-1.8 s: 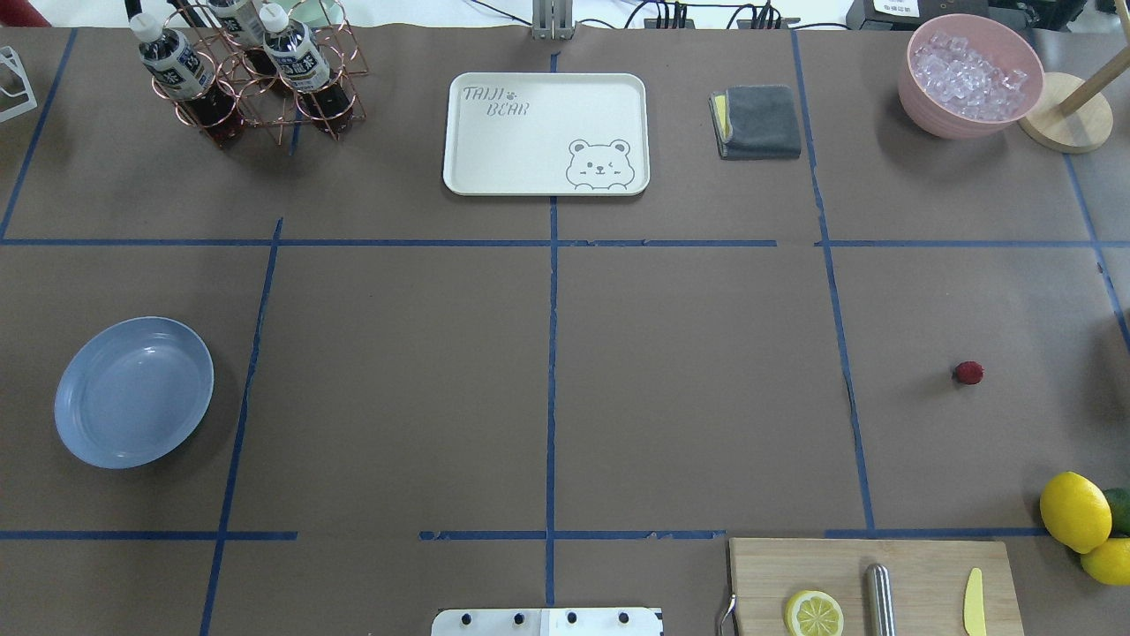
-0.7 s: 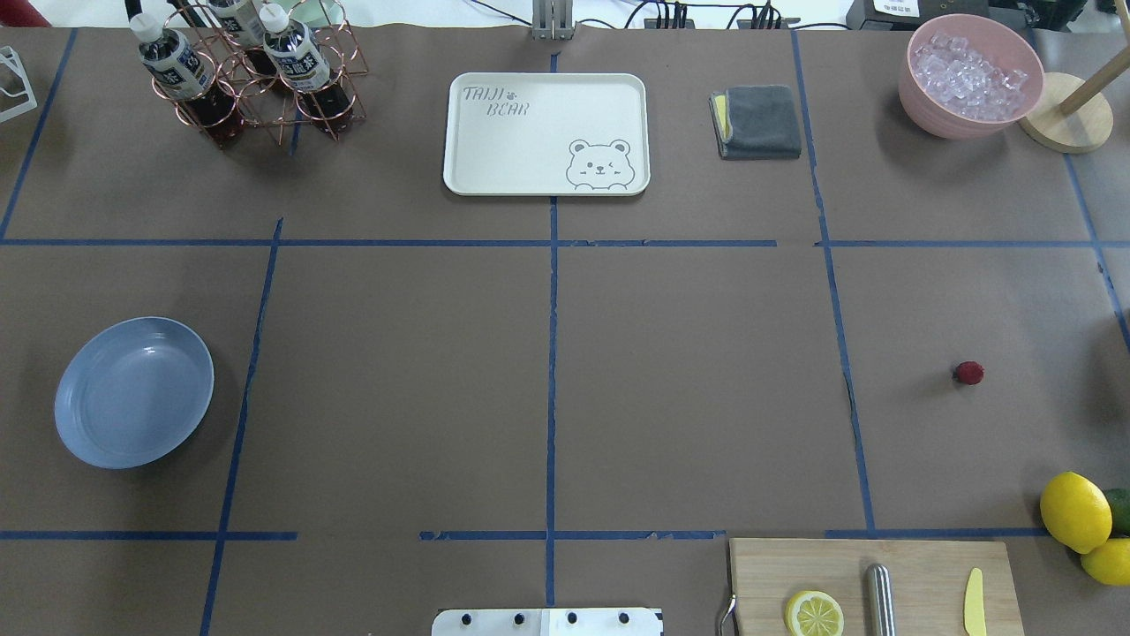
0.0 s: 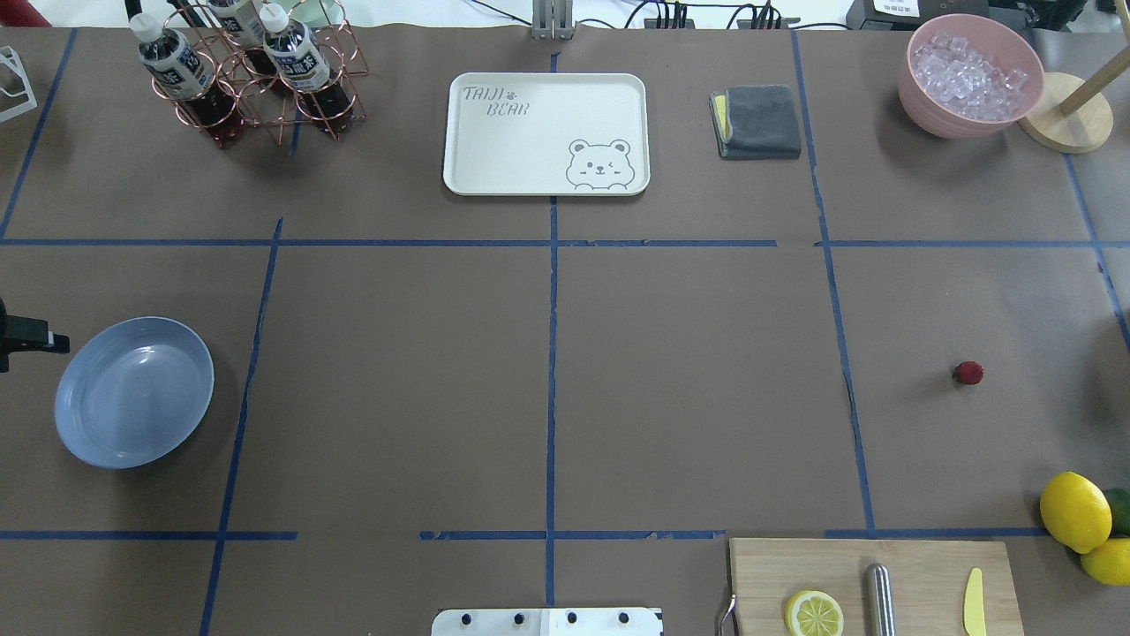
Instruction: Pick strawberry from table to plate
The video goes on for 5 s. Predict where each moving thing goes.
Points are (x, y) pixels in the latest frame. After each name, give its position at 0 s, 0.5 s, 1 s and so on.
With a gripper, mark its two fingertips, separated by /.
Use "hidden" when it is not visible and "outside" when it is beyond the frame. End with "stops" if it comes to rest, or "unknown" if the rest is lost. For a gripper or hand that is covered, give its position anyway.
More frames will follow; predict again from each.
blue plate: (134, 392) (134, 392) (138, 392) (142, 391) (143, 390) (143, 390) (144, 390) (150, 382) (151, 359) (209, 242) (357, 217)
robot's left gripper: (7, 361)/(63, 345) (36, 373)/(89, 358) (49, 380)/(98, 369) (74, 375)/(84, 373) (68, 378)/(91, 373) (67, 386)/(100, 379) (76, 389)/(100, 383) (86, 384)/(91, 383) (25, 340)/(29, 338) (95, 250)/(98, 248) (288, 242)/(291, 239)

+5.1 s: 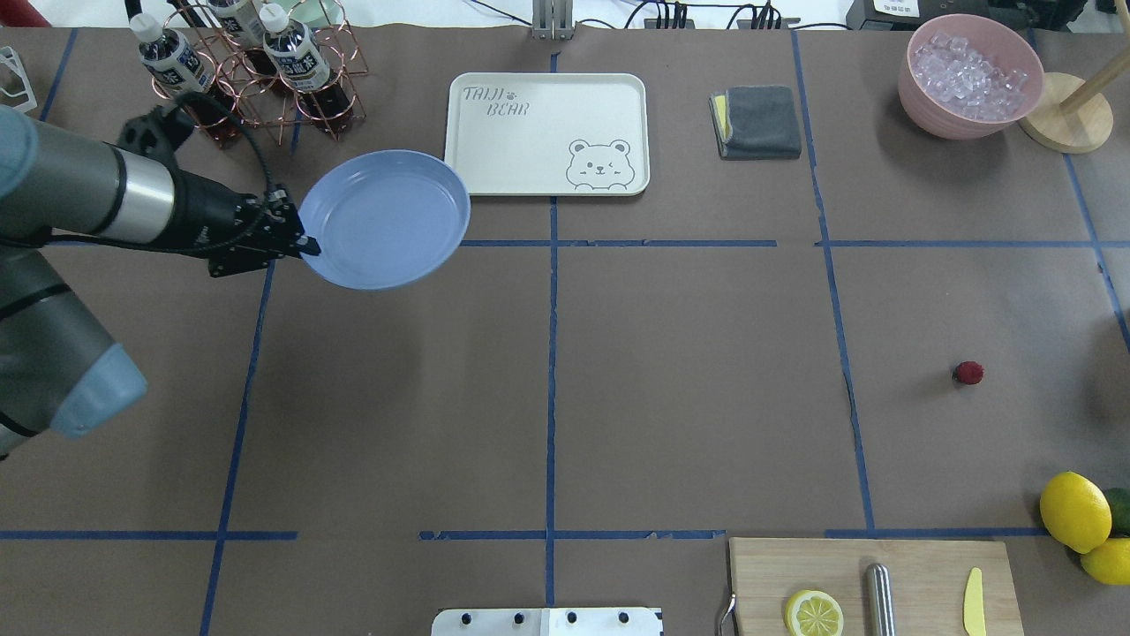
blue plate: (385, 219) (485, 285) (536, 335) (544, 355) stops
robot's left gripper: (311, 251)/(314, 249) (419, 321)/(422, 318) (472, 370)/(476, 367) (463, 390)/(487, 371) (399, 353)/(456, 314) (320, 254)/(379, 213) (271, 238)/(337, 211) (153, 208)/(226, 204) (74, 192)/(150, 195) stops
robot's right gripper: outside outside outside outside (1122, 187)/outside (987, 215)/(1051, 221) (933, 259)/(995, 264) (948, 313)/(1009, 313) (940, 349)/(1000, 346) (933, 361)/(992, 357) (940, 366)/(980, 363)

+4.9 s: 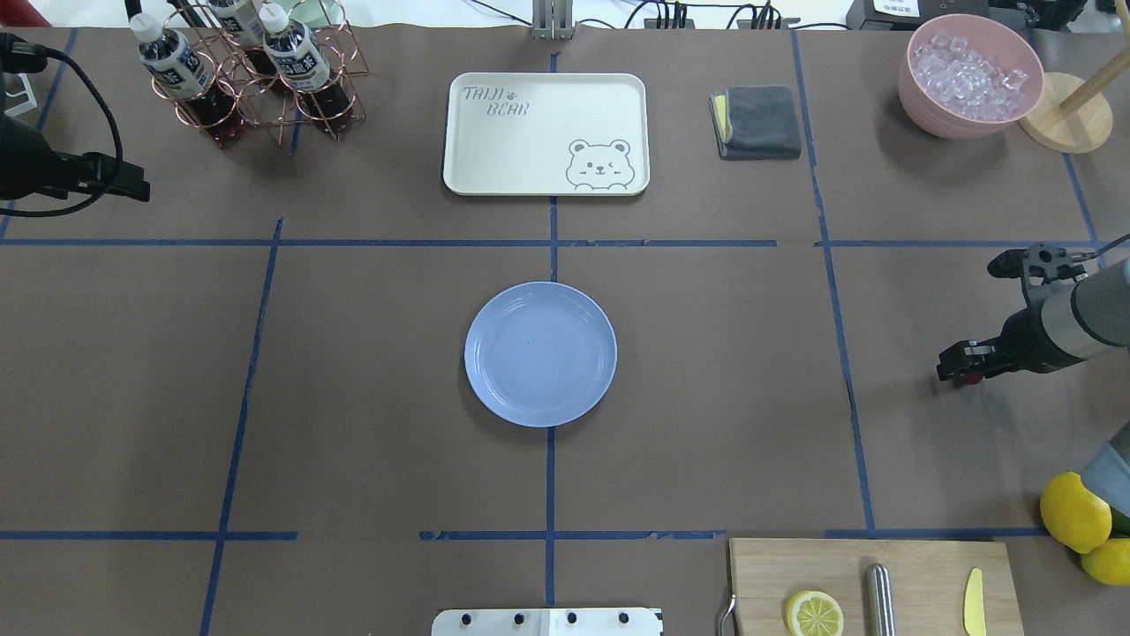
red strawberry: (968, 373) (958, 362) (930, 335) (831, 276) (703, 256) (579, 299) (518, 328) (524, 344) (536, 350) (549, 356) (556, 359)
robot's left gripper: (68, 190)/(144, 193) (69, 189)/(145, 193) (54, 180)/(131, 186) outside/(48, 161) outside outside stops
robot's right gripper: (939, 365)/(983, 362) (945, 362)/(966, 360) (923, 331)/(943, 330) (802, 253)/(824, 253) (655, 251)/(679, 254) (544, 302)/(567, 306) (509, 326)/(532, 330) (514, 340)/(536, 344) (535, 348)/(557, 352) (539, 351)/(568, 356) (517, 321)/(583, 333)

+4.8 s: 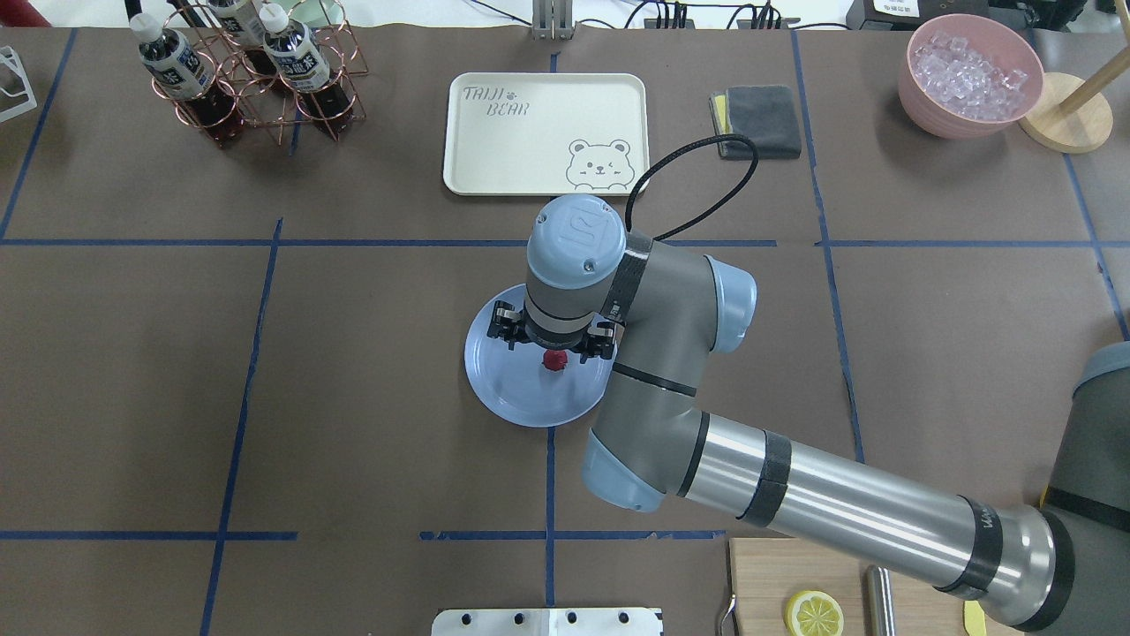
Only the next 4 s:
robot's right gripper: (518, 341)/(580, 352) (549, 261)/(620, 273) (753, 162)/(829, 158) (1005, 145)/(1075, 124) outside outside outside outside outside

